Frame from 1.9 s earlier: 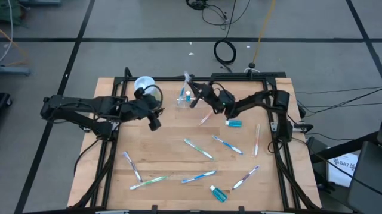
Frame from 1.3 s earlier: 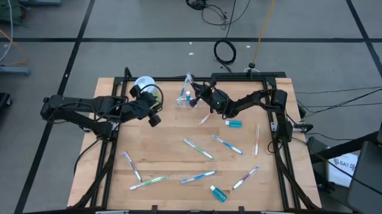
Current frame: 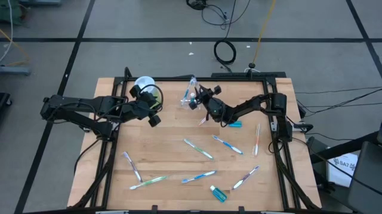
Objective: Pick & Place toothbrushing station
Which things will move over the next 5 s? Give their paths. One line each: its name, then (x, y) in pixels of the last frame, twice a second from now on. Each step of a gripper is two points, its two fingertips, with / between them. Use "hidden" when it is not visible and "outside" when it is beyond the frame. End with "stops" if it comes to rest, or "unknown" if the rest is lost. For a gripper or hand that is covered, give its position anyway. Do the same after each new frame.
robot's left gripper: (158, 97)/(161, 103) (158, 97)/(161, 103) (161, 109)/(165, 115) (159, 133)/(162, 138) (153, 149)/(156, 153) (139, 155)/(145, 155) (131, 152)/(137, 151) (132, 159)/(138, 157) (131, 165)/(137, 164) (125, 167)/(132, 166) (126, 165)/(132, 165)
robot's right gripper: (195, 87)/(199, 85) (195, 94)/(199, 89) (209, 101)/(213, 95) stops

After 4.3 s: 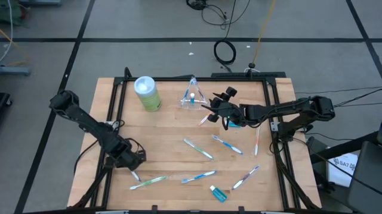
lavender and white toothbrush: (130, 168) (131, 167) (132, 165) (138, 154) hidden hidden (152, 141) (152, 141) hidden hidden hidden
robot's left gripper: (126, 166)/(132, 165) (123, 167)/(130, 167) (127, 167)/(133, 166) (135, 150)/(141, 151) (145, 137)/(150, 139) (146, 137)/(151, 139) (150, 133)/(155, 136) (150, 129)/(155, 132) (153, 130)/(154, 130) (165, 120)/(165, 120) (181, 94)/(181, 94)
robot's right gripper: (210, 98)/(213, 94) (210, 98)/(213, 94) (210, 98)/(213, 94) (210, 98)/(213, 93) (210, 98)/(213, 93) (210, 98)/(213, 93) (210, 98)/(213, 93) (210, 98)/(213, 93) (210, 98)/(213, 93) (210, 98)/(213, 94) (214, 107)/(216, 102)

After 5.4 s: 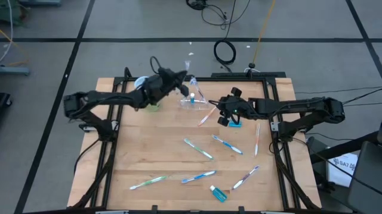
lavender and white toothbrush: (186, 75) (187, 85) (186, 90) stops
small blue mouthwash bottle: (233, 124) (233, 124) (233, 124) (233, 124) hidden hidden hidden (234, 124) (230, 122) (219, 114) (212, 108)
robot's left gripper: (188, 73)/(188, 73) (191, 80)/(191, 80) (187, 86)/(188, 86) (184, 86)/(188, 88) (181, 95)/(184, 98) (174, 103)/(176, 107) (176, 102)/(178, 106) stops
robot's right gripper: (217, 105)/(219, 100) (218, 105)/(220, 100) (216, 104)/(218, 100) (216, 105)/(218, 100) (218, 122)/(218, 117) (224, 127)/(224, 120) (225, 126)/(226, 119) (226, 128)/(227, 122) (225, 124)/(226, 121) (209, 114)/(210, 110) (207, 104)/(207, 100)

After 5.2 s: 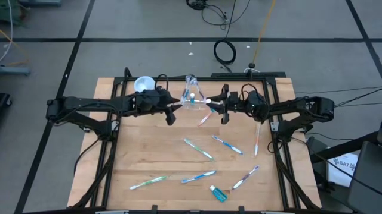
small blue mouthwash bottle: (211, 106) (211, 116) (211, 116) (211, 116) (211, 117) (211, 117) (210, 117) (208, 115) (204, 108) (200, 104) (197, 101)
robot's left gripper: (180, 101)/(182, 105) (198, 109)/(198, 114) (210, 112)/(208, 123) (214, 114)/(212, 123) (214, 114)/(212, 120) (213, 115)/(212, 120) (214, 115)/(212, 120) (213, 115)/(212, 120) (206, 97)/(207, 102) (195, 92)/(198, 95) (194, 95)/(196, 98)
robot's right gripper: (206, 103)/(207, 99) (208, 115)/(207, 111) (208, 115)/(207, 111) (208, 115)/(207, 111) (208, 115)/(206, 111) (208, 115)/(206, 111) (208, 116)/(206, 110) (210, 116)/(207, 107) (212, 111)/(210, 103) stops

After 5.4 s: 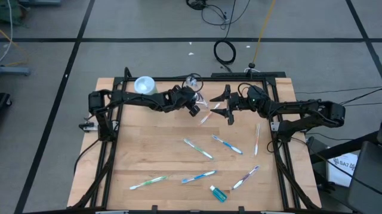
robot's left gripper: (193, 96)/(196, 99) (191, 96)/(194, 99) (192, 98)/(195, 101) (193, 99)/(195, 102) (192, 97)/(196, 102) (191, 94)/(195, 99) (179, 97)/(183, 102) (164, 85)/(169, 90) (167, 73)/(172, 77) (170, 65)/(175, 69) (171, 67)/(176, 72)
robot's right gripper: (211, 109)/(210, 101) (211, 109)/(210, 101) (211, 109)/(210, 101) (210, 109)/(210, 101) (210, 109)/(210, 101) (210, 109)/(210, 101) (211, 110)/(210, 102) (217, 113)/(219, 106) (241, 118)/(246, 114) (256, 130)/(263, 127) (255, 130)/(262, 129)

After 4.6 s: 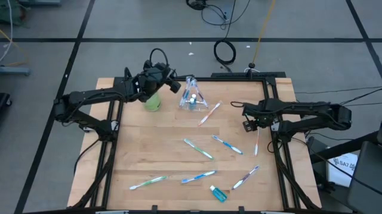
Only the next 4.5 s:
orange and white toothbrush: (257, 140) (257, 140) (253, 137) (231, 118) (216, 99) (212, 93) (209, 94) (207, 94) (203, 94) (202, 95)
robot's left gripper: (170, 65)/(175, 69) (172, 68)/(177, 73) (174, 76)/(178, 81) (171, 82)/(175, 88) (171, 85)/(175, 91) (172, 84)/(176, 89) (172, 84)/(176, 89) (169, 92)/(173, 97) (164, 120)/(168, 125) (158, 152)/(160, 159)
robot's right gripper: (256, 129)/(264, 127) (254, 131)/(261, 129) (252, 131)/(254, 130) (224, 118)/(224, 117) (214, 94)/(215, 93) (209, 88)/(209, 87) (208, 91)/(208, 90) (207, 95)/(209, 91) (208, 93)/(212, 86) (211, 91)/(215, 83)

